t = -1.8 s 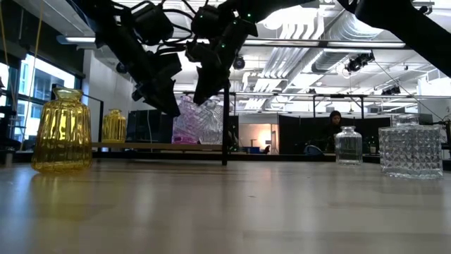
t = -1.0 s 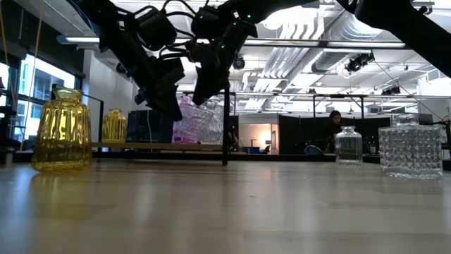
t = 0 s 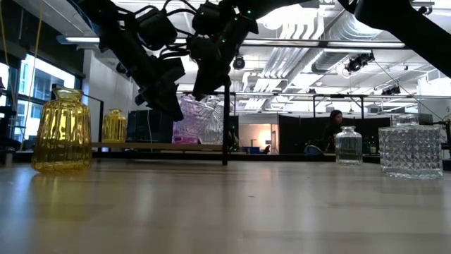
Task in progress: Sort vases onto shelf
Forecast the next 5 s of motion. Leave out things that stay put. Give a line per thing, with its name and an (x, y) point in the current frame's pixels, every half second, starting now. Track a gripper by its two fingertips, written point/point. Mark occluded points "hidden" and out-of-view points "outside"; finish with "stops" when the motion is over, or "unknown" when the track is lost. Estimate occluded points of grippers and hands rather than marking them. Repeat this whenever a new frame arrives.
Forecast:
clear diamond-patterned round glass vase: (193, 119) (201, 123) (185, 147) (185, 147) (184, 147) (185, 147) (185, 147) (184, 147) (182, 147) (182, 147) (186, 147)
robot's left gripper: (179, 121)/(182, 120) (180, 120)/(183, 119) (178, 120)/(181, 119) (150, 76)/(152, 72) (105, 56)/(106, 52) (91, 43)/(91, 37) (91, 43)/(90, 37) (89, 43)/(88, 37) stops
robot's right gripper: (193, 96)/(195, 99) (194, 97)/(197, 99) (197, 98)/(200, 101) (191, 90)/(196, 93) (154, 63)/(165, 70) (151, 55)/(164, 63) (130, 110)/(168, 127) (131, 115)/(179, 134) (150, 127)/(194, 140) (160, 149)/(201, 158) (164, 168)/(201, 175)

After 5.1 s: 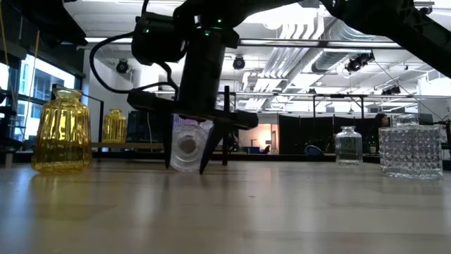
clear diamond-patterned round glass vase: (187, 147) (183, 139) (183, 102) (182, 61) (188, 63) (194, 66) (198, 68) (217, 67) (264, 81) (319, 104) (343, 127)
robot's left gripper: (88, 45)/(86, 40) (88, 45)/(87, 40) (92, 50)/(90, 46) (136, 60)/(136, 59) (169, 64)/(170, 64) (166, 58)/(166, 57) (174, 57)/(173, 56) (148, 49)/(146, 47) (126, 30)/(124, 26) stops
robot's right gripper: (170, 170)/(199, 174) (164, 161)/(190, 166) (184, 94)/(206, 106) (180, 54)/(193, 70) (188, 55)/(198, 71) (198, 62)/(208, 76) (199, 61)/(211, 76) (234, 44)/(251, 61) (296, 45)/(317, 63) (355, 64)/(377, 77) (380, 75)/(406, 87)

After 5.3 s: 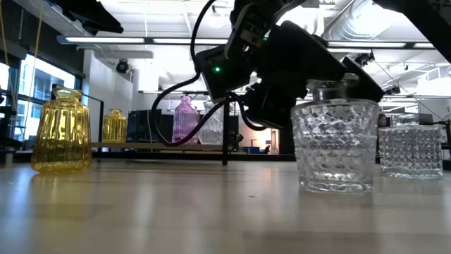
clear diamond-patterned round glass vase: (335, 135) (286, 138) (269, 138) (252, 138) (254, 138) (256, 138) (253, 138) (259, 139) (261, 139) (261, 139) (237, 140)
robot's right gripper: (346, 78)/(379, 96) (286, 85)/(316, 102) (230, 84)/(253, 98) (203, 49)/(221, 63) (212, 64)/(232, 79) (230, 83)/(249, 96) (226, 85)/(245, 96) (251, 54)/(271, 60) (327, 98)/(346, 94) (345, 139)/(346, 139) (267, 144)/(267, 144)

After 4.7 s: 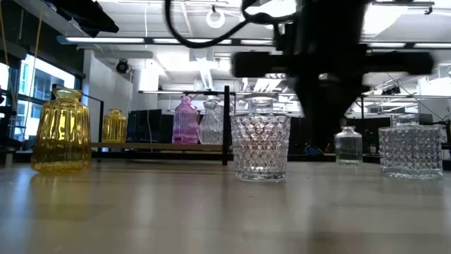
clear diamond-patterned round glass vase: (261, 139) (216, 140) (181, 140) (171, 140) (171, 140) (171, 140) (171, 140) (171, 140) (181, 139) (183, 138) (191, 120)
robot's left gripper: (118, 31)/(115, 26) (119, 31)/(115, 26) (118, 29)/(114, 24) (125, 42)/(119, 37) (137, 73)/(129, 69) (175, 94)/(166, 91) (173, 108)/(158, 102) (172, 110)/(153, 102) (176, 130)/(162, 127) (172, 132)/(169, 132) (186, 100)/(183, 100)
robot's right gripper: (314, 146)/(314, 146) (239, 143)/(239, 143) (195, 134)/(195, 134) (208, 105)/(208, 105) (272, 34)/(272, 34) (287, 26)/(287, 26) (287, 25)/(287, 25) (287, 24)/(287, 24) (290, 14)/(290, 14) stops

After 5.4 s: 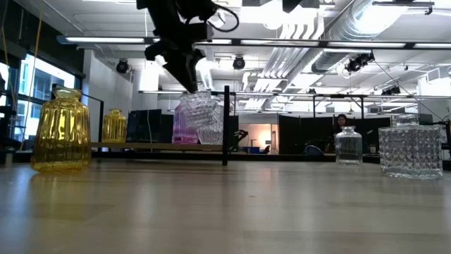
clear diamond-patterned round glass vase: (197, 106) (201, 111) (204, 117) (206, 121) stops
robot's left gripper: (195, 91)/(193, 92) (197, 103)/(195, 103) (202, 102)/(201, 103) (202, 104)/(201, 104) (202, 109)/(201, 109) (205, 108)/(202, 109) (208, 107)/(206, 108) (209, 101)/(207, 102) (202, 54)/(201, 52) (149, 8)/(147, 2) (93, 10)/(90, 2)
robot's right gripper: (285, 13)/(285, 13) (284, 13)/(284, 13) (284, 14)/(284, 14) (282, 14)/(282, 14) (282, 14)/(282, 14) (282, 14)/(282, 14) (282, 14)/(282, 14) (280, 13)/(280, 13) (278, 13)/(278, 13) (249, 8)/(250, 9) (183, 25)/(186, 28)

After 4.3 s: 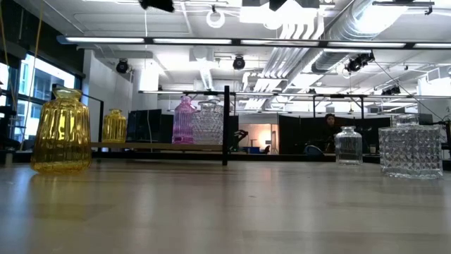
robot's left gripper: (175, 13)/(174, 8) (115, 3)/outside (91, 35)/(90, 27) (111, 25)/(111, 15) (112, 25)/(112, 15) (111, 26)/(110, 16) (111, 26)/(110, 15) (111, 26)/(110, 15) (111, 26)/(110, 16) stops
robot's right gripper: (271, 11)/(272, 11) (212, 21)/(214, 23) (199, 47)/(201, 49) (301, 55)/(301, 56) outside outside outside outside outside outside outside

